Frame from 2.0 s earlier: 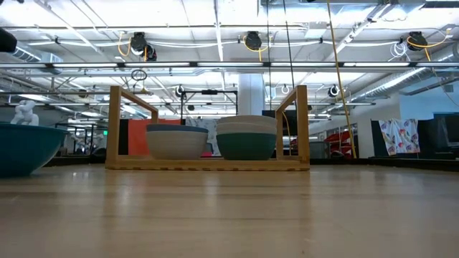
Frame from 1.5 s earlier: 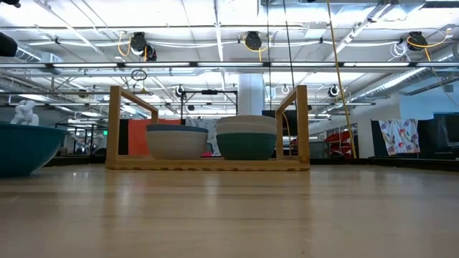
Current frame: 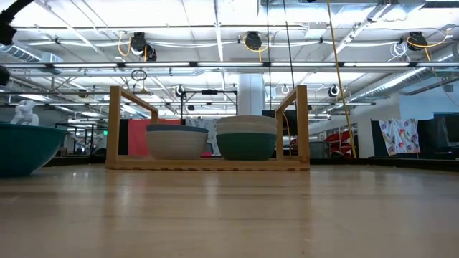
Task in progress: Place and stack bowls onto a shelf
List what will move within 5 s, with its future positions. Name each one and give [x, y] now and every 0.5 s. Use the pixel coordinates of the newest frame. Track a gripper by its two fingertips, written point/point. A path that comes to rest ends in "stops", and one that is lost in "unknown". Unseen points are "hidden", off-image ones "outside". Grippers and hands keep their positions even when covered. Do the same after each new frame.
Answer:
beige bowl: hidden hidden [30, 32] [103, 45] [175, 58] [187, 87] [186, 103] [184, 113] [181, 122] [179, 130] [175, 129]
robot's left gripper: outside outside [51, 42]/[51, 42] [152, 19]/[152, 19] [180, 56]/[180, 56] [180, 88]/[180, 88] [176, 102]/[176, 102] [174, 112]/[174, 112] [164, 124]/[164, 124] [174, 126]/[174, 126] [167, 123]/[167, 123]

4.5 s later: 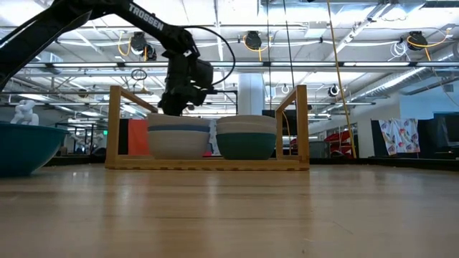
beige bowl: [179, 130] [175, 129] [176, 124] [178, 121] [179, 122] [178, 130] [176, 133] [174, 134] stops
robot's left gripper: [174, 126]/[174, 126] [167, 123]/[167, 123] [171, 121]/[171, 121] [177, 113]/[178, 113] [178, 114]/[178, 114] [179, 115]/[179, 114] [171, 108]/[171, 108] [193, 69]/[193, 69] [179, 5]/[179, 4] outside outside
robot's right gripper: [307, 0]/[307, 0] [307, 0]/[307, 1] [307, 0]/[307, 1] [307, 0]/[307, 1] [307, 0]/[307, 1] [307, 0]/[307, 1] [307, 0]/[307, 0] outside outside/[351, 1] outside [399, 23]/[399, 25]

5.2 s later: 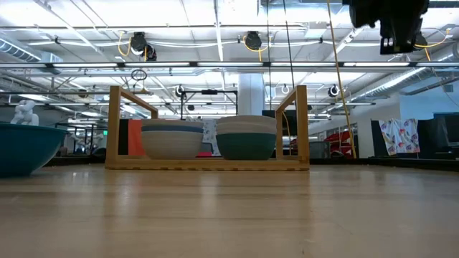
beige bowl: hidden hidden hidden hidden hidden hidden hidden hidden [455, 59] [405, 20] [308, 12]
robot's right gripper: [400, 43]/[400, 44] [447, 50]/[446, 58] outside outside outside outside outside outside outside [388, 58]/[388, 58] [290, 36]/[290, 36]

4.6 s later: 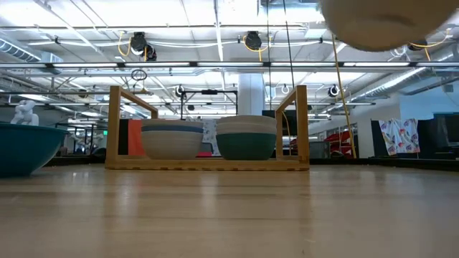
beige bowl: [388, 7] [288, 14] [250, 53] [250, 101] [251, 114] [250, 122] [248, 125] stops
robot's left gripper: outside outside outside outside outside outside outside outside outside outside [84, 46]/[82, 43]
robot's right gripper: [362, 46]/[362, 46] [278, 38]/[278, 38] [247, 65]/[247, 65] [249, 103]/[249, 103] [252, 126]/[252, 126] [248, 127]/[248, 128] [248, 120]/[247, 121] [251, 62]/[249, 63] outside outside outside

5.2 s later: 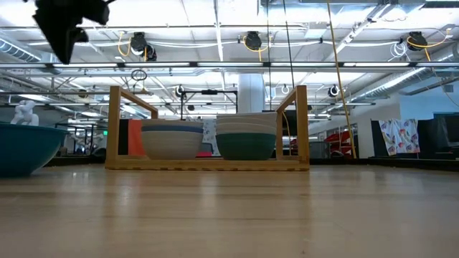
robot's left gripper: [65, 62]/[62, 59] [29, 92]/[26, 89] [37, 118]/[34, 116] [32, 128]/[30, 126] [49, 140]/[48, 139] [71, 119]/[67, 117] [61, 129]/[55, 126] [74, 116]/[65, 114] [73, 127]/[62, 127] [72, 136]/[60, 135] [66, 144]/[54, 142]

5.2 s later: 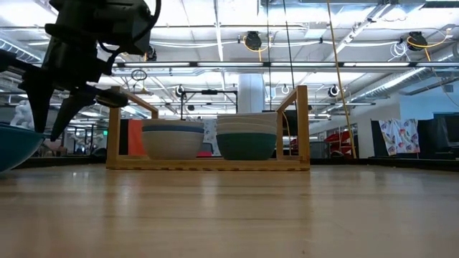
teal bowl: [1, 148] [0, 145] [0, 145] [66, 110] [132, 76] [184, 55] [179, 98] [172, 113] [172, 121] [173, 130] [173, 130]
robot's left gripper: [59, 143]/[46, 141] [39, 154]/[26, 152] [29, 157]/[23, 156] [83, 120]/[81, 120] [166, 40]/[166, 39] [168, 47]/[169, 46] [167, 87]/[168, 86] [162, 100]/[163, 100] [163, 101]/[164, 100] [164, 101]/[167, 100] [184, 50]/[186, 48]

